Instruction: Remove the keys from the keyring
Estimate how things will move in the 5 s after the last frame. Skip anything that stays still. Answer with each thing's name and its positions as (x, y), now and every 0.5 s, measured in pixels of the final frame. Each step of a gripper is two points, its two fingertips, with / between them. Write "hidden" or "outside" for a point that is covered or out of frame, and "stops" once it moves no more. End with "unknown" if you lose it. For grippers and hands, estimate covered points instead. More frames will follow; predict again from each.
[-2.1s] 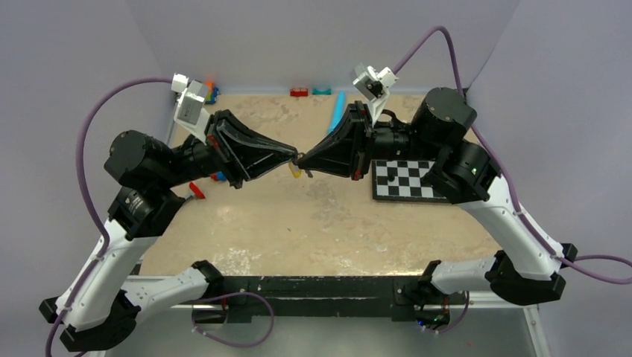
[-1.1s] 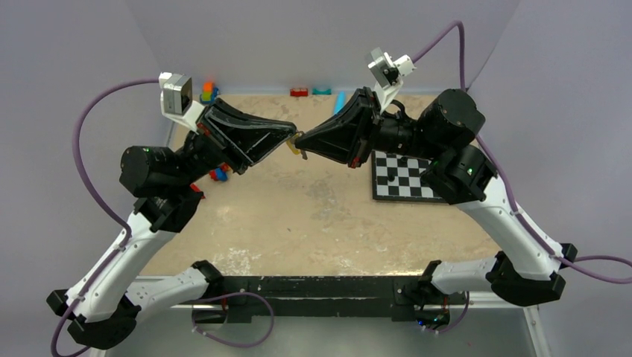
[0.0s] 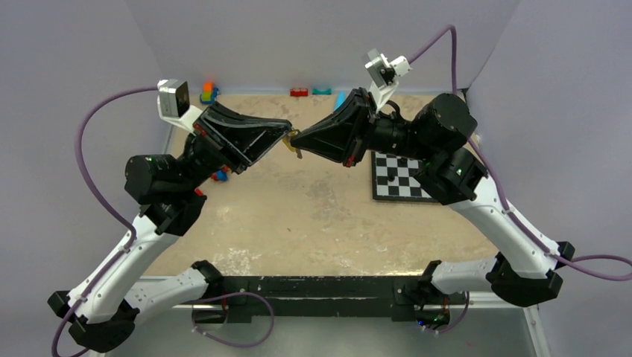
keyring with key and yellow tag: (292, 141) (293, 139) (296, 141) (297, 146) (298, 148) (300, 151) (305, 164) (309, 170) stops
robot's left gripper: (292, 122)/(292, 122) (289, 121)/(289, 121) (294, 123)/(294, 123) (293, 126)/(293, 126) (292, 128)/(291, 129) (271, 140)/(279, 164) (279, 152)/(285, 179) (298, 152)/(300, 170) (305, 149)/(306, 165) (305, 153)/(306, 162) (305, 158)/(305, 158)
robot's right gripper: (290, 140)/(290, 140) (290, 145)/(290, 141) (293, 156)/(297, 133) (296, 145)/(297, 138) (296, 142)/(296, 142) (304, 145)/(304, 145) (309, 160)/(309, 160) stops

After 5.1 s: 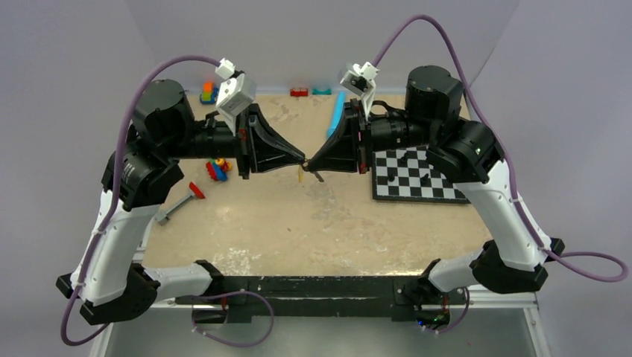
keyring with key and yellow tag: (307, 170) (306, 159) (304, 146) (304, 140) (303, 138) (300, 136) (292, 132) (292, 131) (293, 133) (294, 136) (295, 140)
robot's left gripper: (305, 158)/(305, 158) (302, 145)/(302, 145) (299, 130)/(299, 130) (300, 119)/(300, 119) (299, 118)/(299, 118) (294, 119)/(294, 119) (287, 117)/(287, 117) stops
robot's right gripper: (309, 164)/(309, 164) (307, 154)/(307, 154) (304, 143)/(304, 143) (303, 139)/(303, 139) (303, 136)/(303, 136) (303, 143)/(303, 137) (302, 138)/(302, 127) (296, 130)/(296, 122) (292, 128)/(293, 122) stops

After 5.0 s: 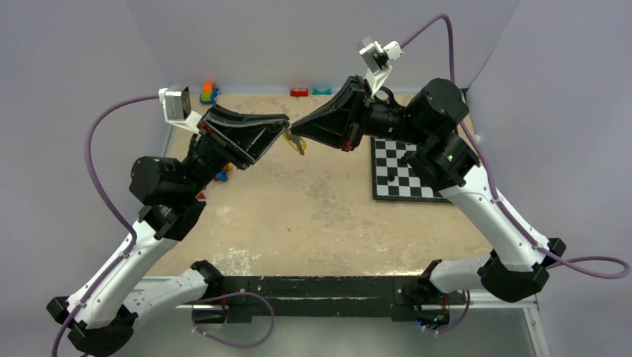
keyring with key and yellow tag: (295, 140) (300, 149) (306, 159) (314, 174) (313, 176) (315, 175) (310, 173) (310, 172) (306, 171) (303, 165) (301, 161)
robot's left gripper: (287, 116)/(287, 120) (281, 121)/(290, 142) (274, 122)/(284, 149) (294, 134)/(297, 152) (301, 146)/(301, 162) (302, 152)/(301, 164) (303, 157)/(302, 162) (302, 160)/(302, 160) (301, 161)/(301, 161) (297, 154)/(297, 154) (296, 149)/(296, 149)
robot's right gripper: (292, 126)/(292, 126) (298, 134)/(298, 134) (302, 152)/(302, 152) (311, 165)/(311, 165) (307, 168)/(307, 168) (309, 166)/(309, 165) (305, 164)/(305, 163) (304, 163)/(304, 163) (304, 165)/(301, 150) (309, 163)/(308, 154) (309, 160)/(308, 152)

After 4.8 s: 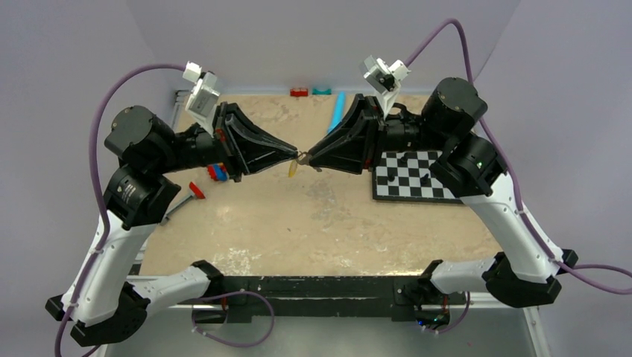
keyring with key and yellow tag: (301, 162) (301, 160) (301, 158) (299, 151) (297, 143) (297, 138) (297, 135) (298, 134) (300, 156) (310, 169) (311, 178)
robot's left gripper: (296, 150)/(296, 150) (297, 148)/(297, 148) (296, 146)/(296, 146) (293, 137)/(293, 137) (291, 128)/(291, 128) (289, 123)/(289, 123) (285, 118)/(285, 118) (285, 118)/(285, 118) (291, 92)/(291, 92) (255, 97)/(255, 97) (288, 122)/(287, 147)
robot's right gripper: (310, 160)/(309, 153) (305, 158)/(304, 152) (303, 154)/(303, 154) (299, 149)/(299, 149) (297, 141)/(297, 141) (297, 137)/(297, 137) (296, 132)/(296, 132) (297, 132)/(297, 132) (298, 148)/(298, 148) (308, 169)/(308, 169) (309, 178)/(309, 178)

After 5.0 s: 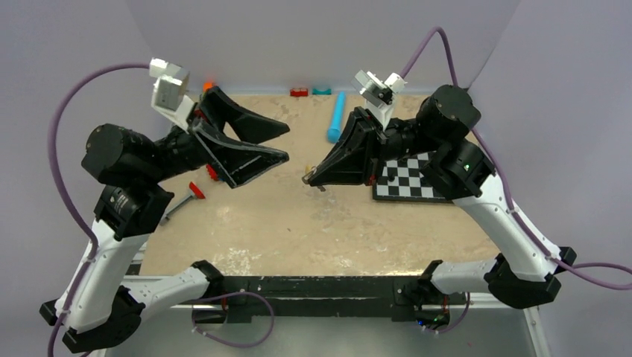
keyring with key and yellow tag: (311, 178) (314, 199) (315, 200) (312, 198) (312, 198) (309, 198) (311, 198) (315, 193) (319, 182) (319, 161) (319, 153)
robot's left gripper: (289, 125)/(288, 150) (327, 152)/(322, 164) (316, 175)/(305, 187) (316, 178)/(310, 185) (314, 185)/(307, 193) (310, 188)/(310, 188) (298, 190)/(298, 190) (291, 180)/(291, 180) (292, 166)/(295, 185) (301, 157)/(305, 172) (312, 147)/(317, 157)
robot's right gripper: (310, 179)/(310, 179) (314, 201)/(314, 201) (317, 204)/(317, 204) (311, 199)/(311, 199) (314, 199)/(314, 199) (311, 199)/(311, 199) (311, 193)/(311, 193) (323, 190)/(323, 190) (319, 173)/(319, 173) (320, 153)/(320, 153) (319, 148)/(319, 148)

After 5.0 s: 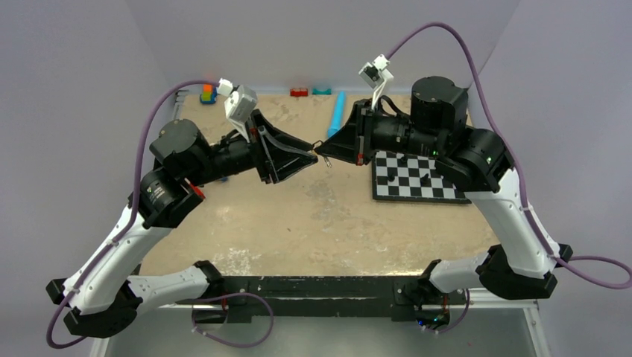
robot's left gripper: (312, 147)/(317, 156) (316, 148)/(316, 149) (314, 150)/(318, 160) (321, 154)/(323, 160) (321, 153)/(322, 154) (309, 148)/(309, 148) (303, 152)/(306, 160) (309, 161)/(312, 171) (313, 160)/(315, 172) (316, 157)/(319, 167) (302, 148)/(309, 165)

